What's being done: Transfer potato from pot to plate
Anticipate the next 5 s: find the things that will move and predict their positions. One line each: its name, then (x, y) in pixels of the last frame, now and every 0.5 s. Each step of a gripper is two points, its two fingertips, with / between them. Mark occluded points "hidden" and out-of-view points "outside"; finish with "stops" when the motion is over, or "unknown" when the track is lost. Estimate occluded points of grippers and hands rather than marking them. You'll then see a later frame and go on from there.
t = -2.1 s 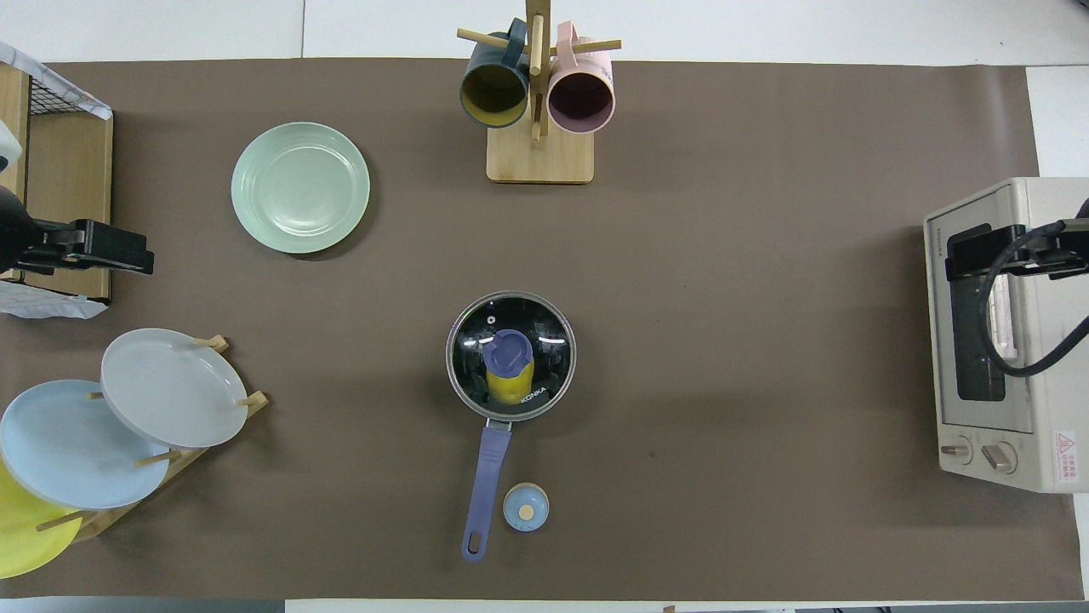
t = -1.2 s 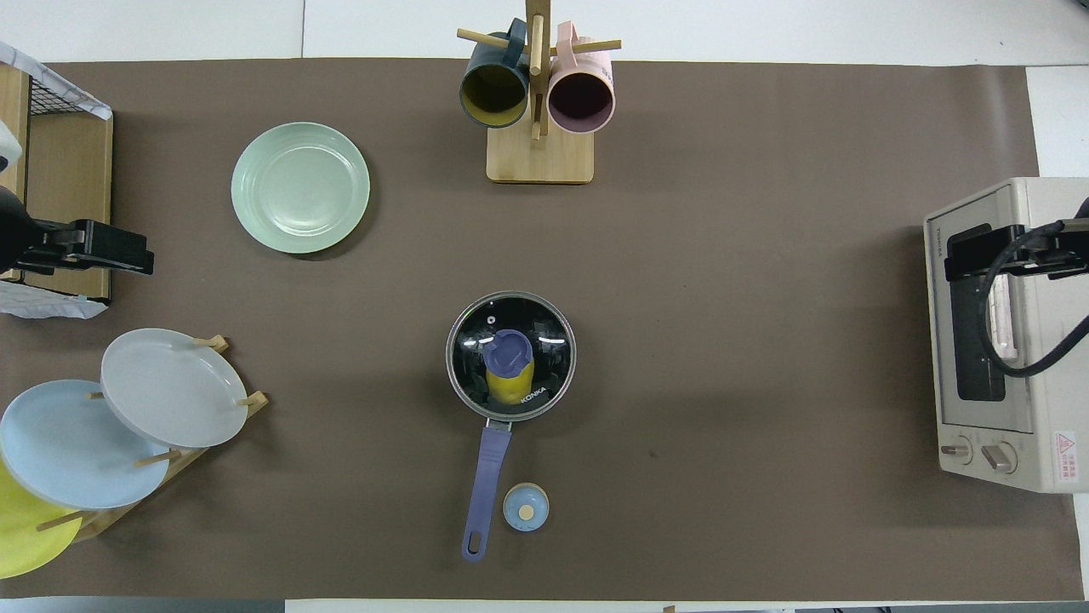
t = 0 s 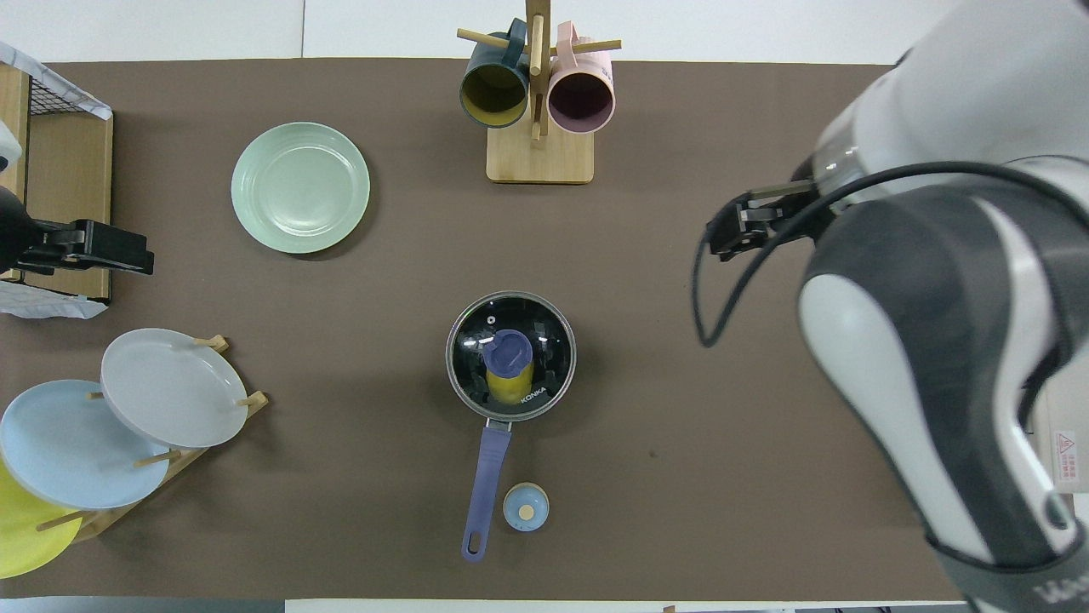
glass lid with blue knob: (511, 354) (511, 354) (511, 354) (511, 354) (511, 354) (511, 354) (511, 354) (520, 345) (561, 301) (653, 279) (787, 258)
robot's left gripper: (141, 261)/(45, 261) (141, 261)/(45, 261) (141, 261)/(45, 261) (141, 261)/(45, 261) (142, 261)/(45, 261) (143, 261)/(47, 261) (143, 261)/(46, 261) (142, 261)/(46, 261) (145, 261)/(49, 260) (204, 274)/(109, 269) (413, 362)/(325, 364)
robot's right gripper: (808, 240)/(723, 251) (581, 287)/(501, 289) (546, 320)/(472, 326) (545, 333)/(475, 341) (539, 347)/(471, 356) (534, 345)/(473, 355) (531, 341)/(477, 352) (527, 341)/(481, 350) (587, 279)/(536, 290) (744, 212)/(697, 229) (809, 238)/(768, 253)

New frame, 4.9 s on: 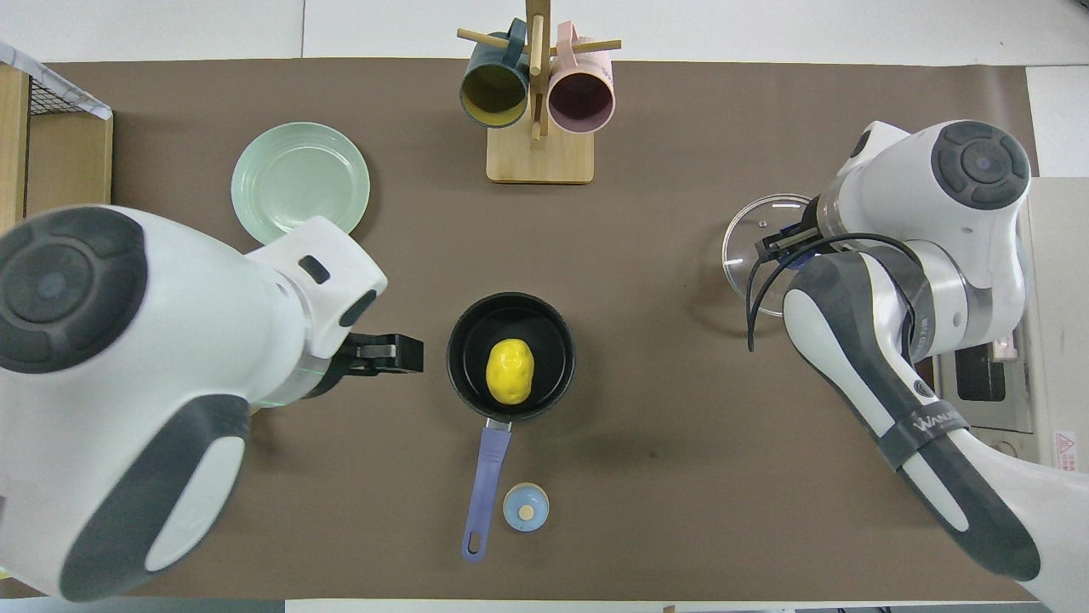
glass lid with blue knob: (784, 255) (806, 281) stops
yellow potato: (509, 371) (509, 371) (509, 371) (509, 371) hidden hidden hidden hidden hidden hidden (431, 294)
robot's left gripper: (391, 357)/(302, 357) (494, 368)/(422, 377) (525, 363)/(461, 375) (538, 365)/(477, 379) (544, 373)/(484, 386) (549, 379)/(489, 390) (547, 377)/(487, 389) (537, 379)/(500, 386) (533, 377)/(500, 384) (518, 353)/(482, 362) (424, 292)/(382, 302)
robot's right gripper: (807, 232)/(765, 247) (834, 265)/(793, 277) (842, 262)/(789, 279) (821, 243)/(761, 265) (910, 262)/(832, 285) (941, 292)/(855, 316) (954, 312)/(867, 336) (957, 313)/(869, 336) (973, 313)/(883, 334) (979, 314)/(890, 332) (976, 304)/(889, 321)

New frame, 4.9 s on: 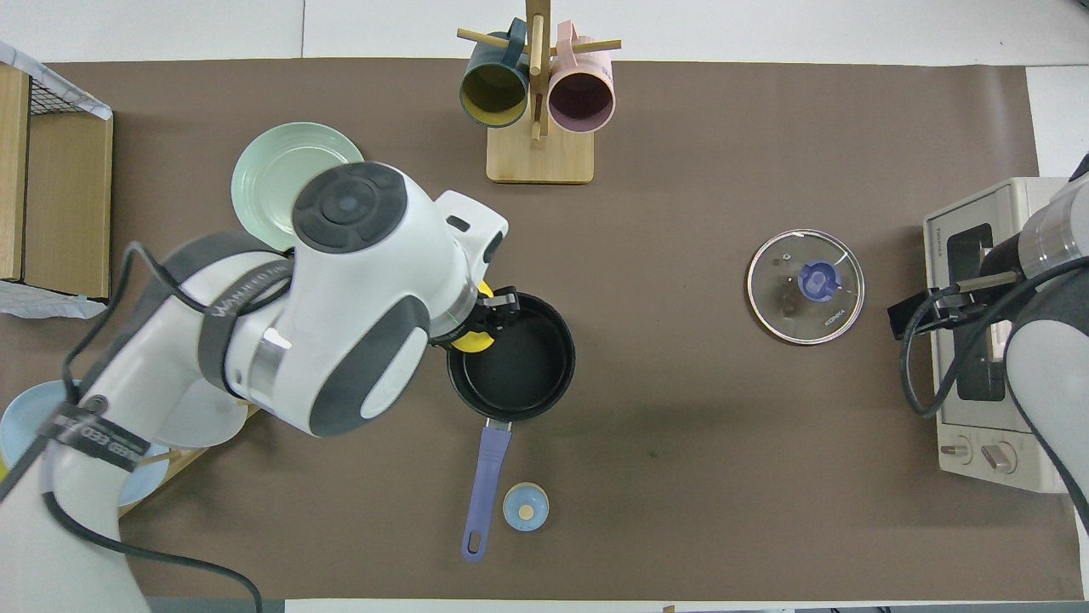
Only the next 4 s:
yellow potato: (471, 317) (301, 223) (289, 190) (298, 187) stops
robot's left gripper: (470, 317)/(429, 327) (307, 234)/(267, 239) (297, 203)/(262, 205) (306, 200)/(272, 203) (311, 199)/(258, 203) (246, 162)/(174, 168) (150, 204)/(57, 210) (173, 270)/(86, 274) (160, 263)/(68, 267)
robot's right gripper: (980, 309)/(894, 325) (1004, 304)/(915, 318) (1003, 304)/(914, 318) (1006, 304)/(917, 317) (1010, 303)/(921, 316) (1023, 303)/(934, 314) (1028, 289)/(937, 300) stops

